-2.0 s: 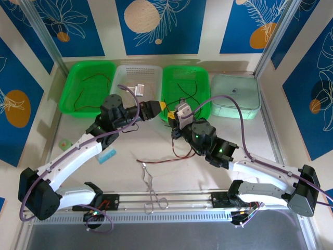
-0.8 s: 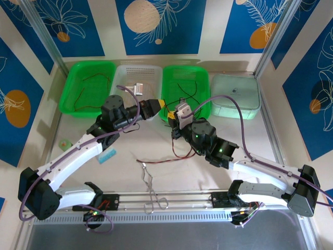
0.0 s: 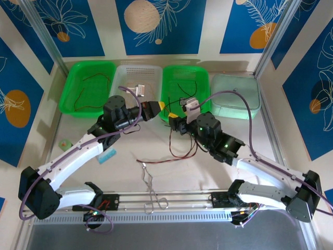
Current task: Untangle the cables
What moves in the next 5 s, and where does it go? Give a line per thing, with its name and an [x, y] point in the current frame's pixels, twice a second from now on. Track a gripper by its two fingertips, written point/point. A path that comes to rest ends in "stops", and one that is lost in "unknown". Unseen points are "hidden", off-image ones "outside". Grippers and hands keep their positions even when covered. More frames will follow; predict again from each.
red wire: [180, 137] [178, 135] [178, 136] [177, 136] [177, 137] [170, 123] [160, 99] [150, 76] [118, 88] [85, 115] [104, 111]
black wire: [180, 135] [178, 135] [178, 135] [178, 135] [177, 134] [184, 121] [195, 101] [206, 80] [235, 91] [266, 112] [251, 93]
robot's left gripper: [164, 105]/[164, 105] [164, 106]/[164, 106] [163, 107]/[163, 107] [162, 108]/[163, 108] [162, 108]/[162, 108] [158, 94]/[158, 94] [138, 65]/[138, 65] [95, 54]/[95, 54] [48, 66]/[48, 66] [26, 77]/[26, 77] [76, 70]/[76, 70]
robot's right gripper: [172, 114]/[183, 109] [180, 105]/[191, 103] [166, 103]/[175, 103] [165, 102]/[173, 103] [169, 106]/[172, 107] [182, 99]/[182, 99] [213, 72]/[213, 72] [254, 65]/[254, 65] [297, 85]/[297, 85] [309, 98]/[309, 98] [291, 57]/[292, 57]

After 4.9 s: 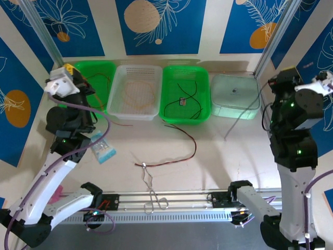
red wire: [100, 106] [117, 131] [122, 133] [123, 133] [123, 133] [118, 120] [111, 97] [103, 75] [82, 57] [83, 71] [94, 89]
black wire: [258, 98] [224, 72] [196, 48] [192, 72] [189, 96] [187, 105] [187, 103] stops
robot's left gripper: [67, 66]/[67, 66] [94, 89]/[94, 89] [98, 104]/[98, 104] [99, 105]/[99, 105] [100, 105]/[101, 105] [99, 99]/[99, 99] [97, 58]/[97, 58] [76, 12]/[76, 11] outside [56, 30]/[56, 30] [77, 69]/[77, 69]
robot's right gripper: [293, 69]/[293, 69] [263, 2]/[263, 3] outside [187, 63]/[187, 64] [185, 99]/[185, 99] [177, 91]/[190, 93] [185, 82]/[202, 86] [191, 90]/[209, 94] [195, 90]/[213, 95] [197, 93]/[216, 98] [201, 96]/[219, 101]

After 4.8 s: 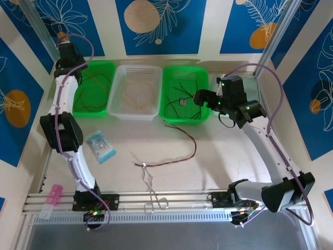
red wire: [95, 86] [92, 93] stops
red wire: [174, 149] [174, 149] [174, 149] [174, 149] [174, 149] [174, 149] [174, 149] [174, 149] [174, 150] [175, 147] [176, 142]
black wire: [174, 150] [174, 150] [174, 150] [174, 150] [174, 150] [174, 150] [174, 150] [174, 150] [175, 150] [175, 148] [177, 142]
robot's left gripper: [74, 62]/[74, 62] [80, 81]/[80, 81] [88, 97]/[93, 93] [79, 82]/[93, 75] [102, 82]/[119, 81] [118, 123]/[133, 124] [113, 127]/[128, 129] [113, 129]/[128, 132] [111, 131]/[126, 134] [110, 131]/[125, 133] [113, 126]/[128, 129]
robot's right gripper: [199, 97]/[217, 102] [201, 97]/[219, 102] [202, 98]/[220, 103] [201, 99]/[220, 104] [191, 131]/[208, 138] [174, 159]/[184, 170] [158, 161]/[164, 168] [157, 163]/[161, 168] [158, 164]/[161, 168] [157, 159]/[158, 159] [165, 151]/[165, 152]

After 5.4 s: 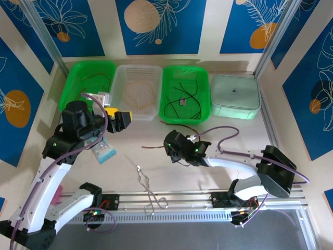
red wire: [177, 139] [175, 137] [173, 135] [171, 133] [171, 133] [170, 133] [169, 134] [166, 135] [163, 137] [160, 136] [158, 135]
black wire: [178, 140] [176, 137] [173, 135] [171, 133] [171, 133] [170, 133] [169, 134] [166, 135] [163, 137] [160, 136] [158, 135]
robot's left gripper: [118, 110]/[131, 113] [124, 110]/[134, 112] [132, 120]/[139, 119] [131, 117]/[140, 116] [131, 117]/[139, 116] [132, 118]/[140, 117] [133, 117]/[138, 116] [134, 115]/[135, 115] [133, 114]/[133, 114] [133, 110]/[133, 110] [133, 108]/[134, 108]
robot's right gripper: [167, 146]/[167, 146] [161, 131]/[161, 131] [158, 124]/[158, 124] [156, 125]/[156, 125] [156, 125]/[156, 125] [155, 125]/[155, 125] [153, 126]/[153, 126] [152, 126]/[152, 126] [154, 125]/[154, 137] [187, 122]/[192, 130] [171, 129]/[182, 118]

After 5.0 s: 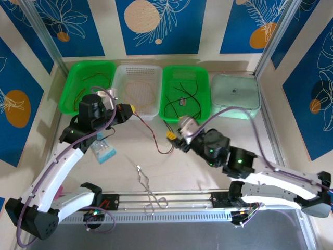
red wire: [158, 135] [158, 135] [159, 135] [158, 134] [158, 134] [158, 134] [158, 134] [158, 134] [159, 133] [160, 130] [159, 123]
black wire: [158, 135] [158, 135] [158, 135] [157, 135] [157, 134] [157, 134] [158, 134] [158, 134] [159, 134] [162, 129] [165, 121]
robot's right gripper: [170, 130]/[181, 119] [140, 133]/[142, 124] [136, 125]/[137, 117] [133, 123]/[134, 116] [133, 119]/[134, 112] [134, 118]/[136, 112] [137, 118]/[139, 112] [139, 116]/[140, 112] [141, 116]/[141, 115] [147, 118]/[147, 118] [166, 110]/[166, 110]

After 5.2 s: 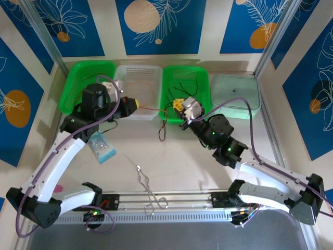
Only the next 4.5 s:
red wire: [159, 120] [158, 105] [157, 91] [150, 84] [139, 90] [111, 104] [100, 119] [95, 73] [86, 47] [93, 53]
black wire: [166, 118] [184, 105] [202, 92] [220, 89] [225, 97] [246, 111] [248, 125] [248, 122] [247, 124] [246, 125]
robot's left gripper: [137, 104]/[138, 104] [135, 79]/[135, 79] [122, 67]/[122, 67] [94, 68]/[94, 68] [66, 72]/[66, 72] [55, 79]/[55, 79] [63, 75]/[63, 75] [60, 39]/[60, 39] outside outside
robot's right gripper: [176, 101]/[176, 101] [199, 76]/[199, 76] [238, 71]/[238, 71] [267, 79]/[267, 79] [285, 88]/[285, 88] [297, 95]/[297, 95] [293, 95]/[293, 95] [285, 94]/[286, 95] [281, 96]/[281, 96] [280, 96]/[280, 96]

